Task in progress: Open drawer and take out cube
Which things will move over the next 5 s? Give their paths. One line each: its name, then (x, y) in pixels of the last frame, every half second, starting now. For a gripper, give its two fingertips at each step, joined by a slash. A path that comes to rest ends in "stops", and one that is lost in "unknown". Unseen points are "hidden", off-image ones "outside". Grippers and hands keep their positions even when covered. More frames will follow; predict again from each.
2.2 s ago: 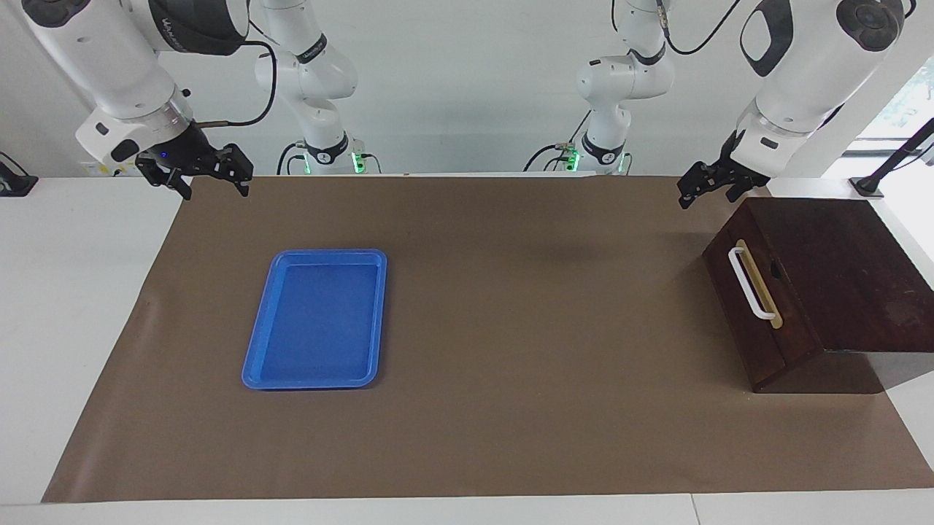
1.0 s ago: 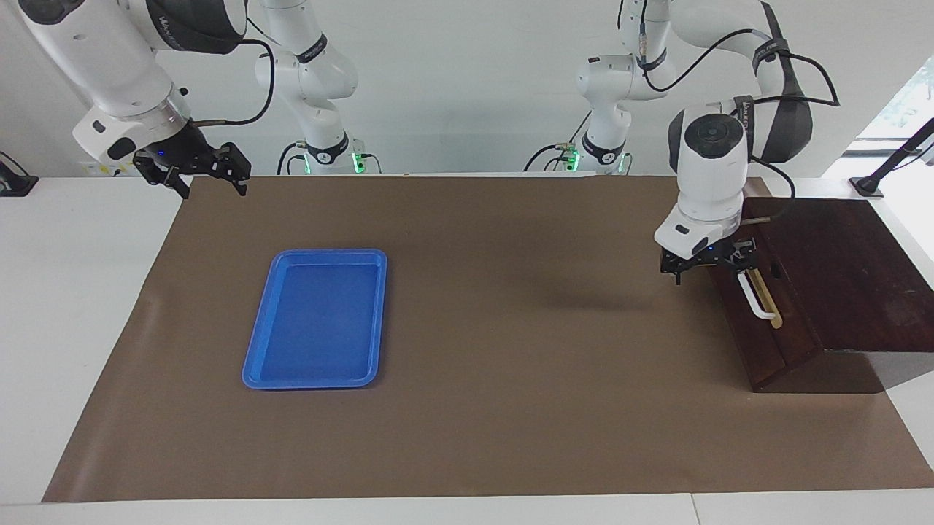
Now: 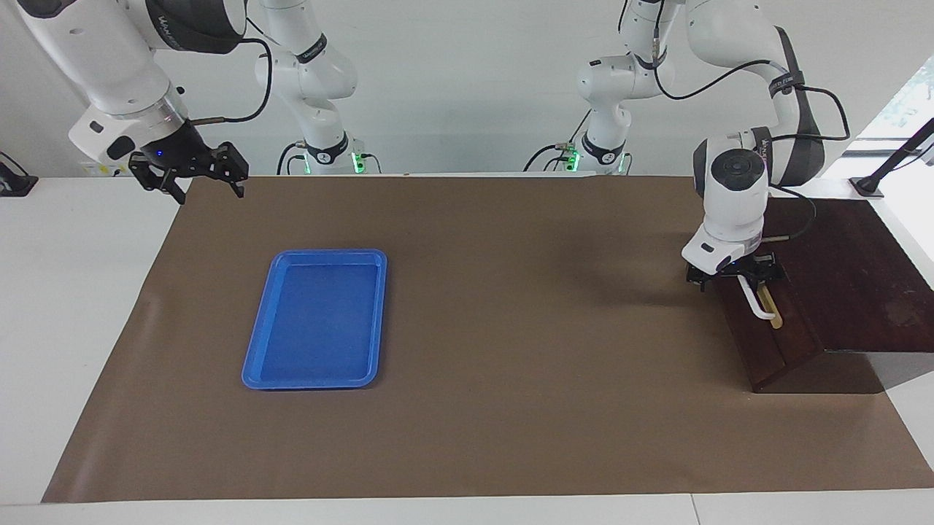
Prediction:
wooden drawer with white handle: (816, 289) (781, 290) (733, 292) stops
yellow cube: hidden (774, 287) (717, 289) (717, 289) (717, 289) (717, 289) (717, 290) (683, 278) (581, 263) (484, 256) (462, 247)
robot's left gripper: (706, 289)/(754, 287) (668, 295)/(715, 294) (602, 286)/(647, 284) (618, 281)/(665, 272) (738, 292)/(765, 268) (729, 310)/(739, 279) (723, 307)/(728, 283) (725, 290)/(727, 269) (580, 282)/(576, 260) (494, 268)/(487, 249) (473, 258)/(466, 239)
robot's right gripper: (184, 199)/(239, 193) (184, 199)/(239, 193) (184, 200)/(238, 194) (184, 201)/(239, 195) (184, 201)/(239, 195) (184, 201)/(239, 195) (197, 199)/(249, 199) (314, 197)/(347, 215) (396, 219)/(414, 248) (431, 230)/(443, 261) (446, 239)/(458, 271)

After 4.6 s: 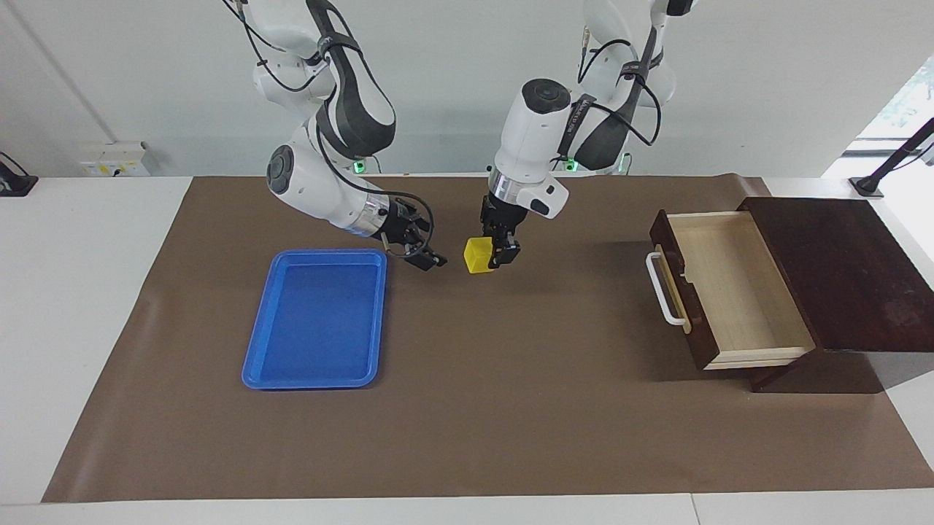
wooden drawer with white handle: (733, 292) (733, 292) (733, 292) (733, 292) (733, 292) (733, 292) (733, 292) (733, 292) (761, 291) (809, 289) (816, 289)
yellow cube: (480, 255) (460, 246) (460, 245) (463, 245) (463, 245) (466, 245) (458, 249) (401, 274) (338, 304) (316, 317) (318, 318)
robot's left gripper: (493, 268)/(485, 249) (472, 257)/(464, 239) (474, 259)/(466, 241) (475, 258)/(468, 240) (476, 258)/(468, 240) (478, 259)/(470, 241) (494, 266)/(482, 238) (608, 295)/(595, 260) (707, 303)/(693, 267) (780, 300)/(763, 264) (761, 303)/(748, 267)
robot's right gripper: (432, 230)/(443, 262) (446, 240)/(458, 271) (448, 240)/(461, 271) (450, 239)/(462, 271) (455, 237)/(467, 269) (461, 245)/(468, 263) (459, 246)/(466, 265) (408, 271)/(408, 293) (324, 306)/(319, 329) stops

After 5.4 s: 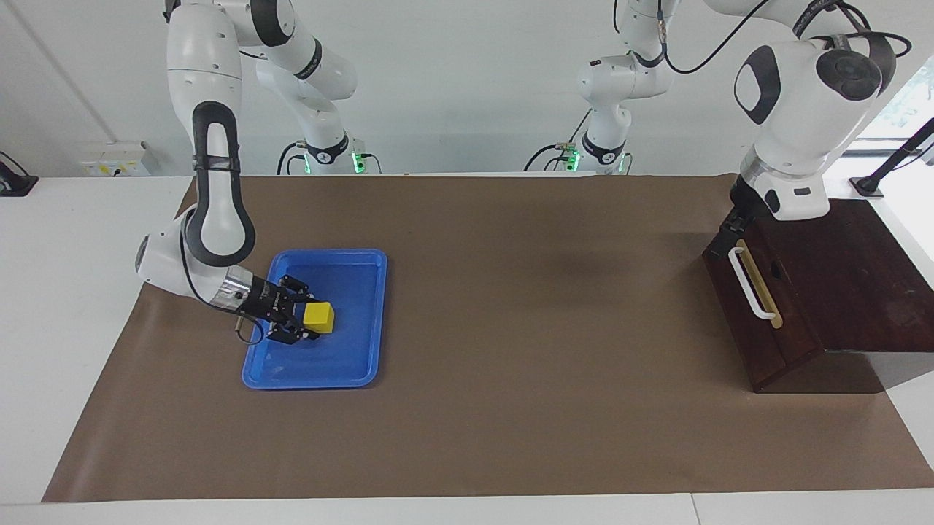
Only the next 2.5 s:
robot's left gripper: (715, 257)/(735, 225) (682, 221)/(719, 206) (677, 213)/(717, 201) (676, 209)/(718, 199) (681, 208)/(724, 199) (685, 204)/(728, 194)
robot's right gripper: (322, 310)/(319, 335) (314, 301)/(310, 336) (271, 259)/(282, 291) (227, 215)/(269, 224) (190, 191)/(246, 185) (197, 199)/(250, 194)

